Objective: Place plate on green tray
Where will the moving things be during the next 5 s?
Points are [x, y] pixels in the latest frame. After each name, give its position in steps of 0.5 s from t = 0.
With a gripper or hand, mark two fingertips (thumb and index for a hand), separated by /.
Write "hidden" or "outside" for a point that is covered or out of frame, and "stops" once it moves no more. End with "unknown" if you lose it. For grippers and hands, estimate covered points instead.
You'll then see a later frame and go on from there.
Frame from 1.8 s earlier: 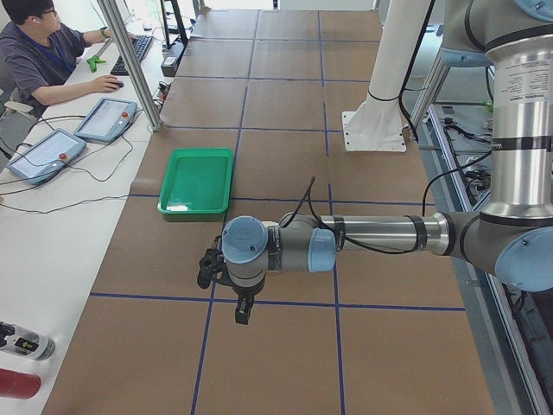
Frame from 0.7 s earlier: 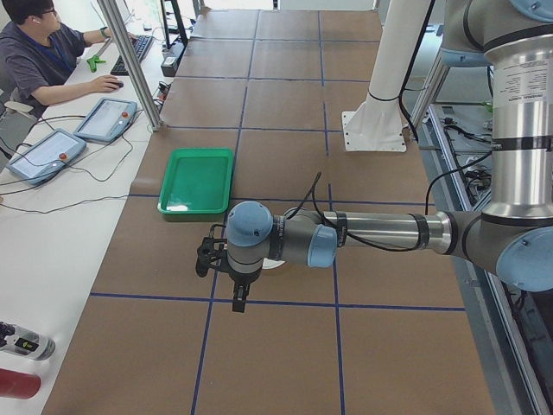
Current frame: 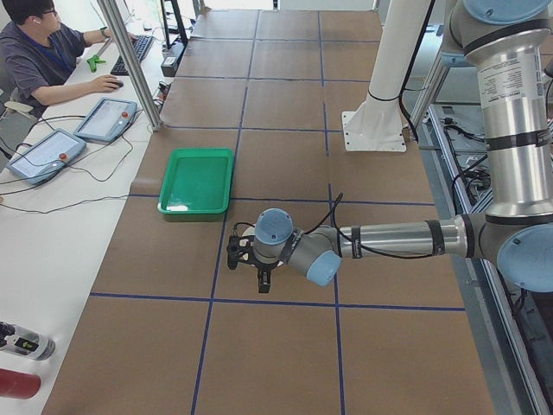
white plate with yellow utensil: [268, 246] [268, 246] [268, 246] [268, 246] [268, 245] [271, 242] [273, 238] [275, 231] [275, 213] [247, 194] [211, 174]
robot's left gripper: [261, 286]/[262, 258] [265, 282]/[265, 257] [262, 278]/[262, 254] [263, 275]/[263, 256] [266, 274]/[266, 256] [267, 270]/[267, 263] [268, 265]/[268, 264] [272, 253]/[273, 252] [272, 235]/[272, 235] [244, 206]/[244, 205] [211, 190]/[211, 189]

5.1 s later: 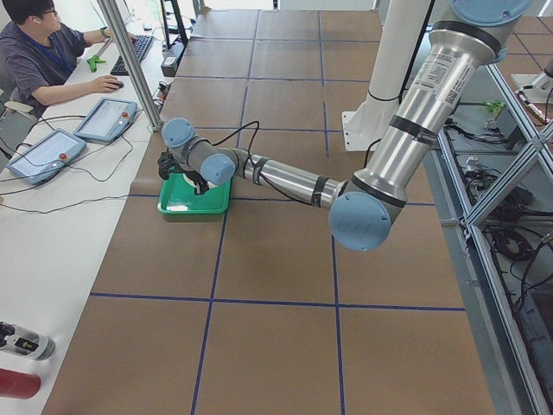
robot's left gripper: [207, 190]/[207, 189] [199, 195]/[199, 195] [199, 194]/[199, 193] [205, 189]/[205, 189] [207, 192]/[207, 191] [205, 193]/[205, 193] [204, 196]/[203, 193] [198, 203]/[195, 182] [191, 191]/[193, 167] [181, 197]/[192, 174] [187, 239]/[203, 216]

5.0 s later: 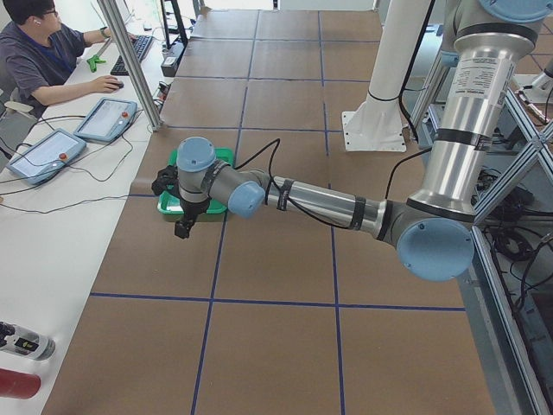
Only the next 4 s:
human hand on the right: [128, 41]/[137, 39] [128, 41]/[137, 39] [128, 41]/[137, 39] [128, 41]/[137, 39] [128, 41]/[137, 39] [128, 41]/[137, 39] [111, 37]/[118, 36] [92, 32]/[97, 34] [80, 29]/[84, 32]
robot's left gripper: [186, 235]/[202, 213] [211, 285]/[223, 257] [249, 314]/[255, 283] [253, 316]/[258, 284] [255, 318]/[260, 285] [255, 320]/[259, 286] [257, 323]/[261, 289] stops

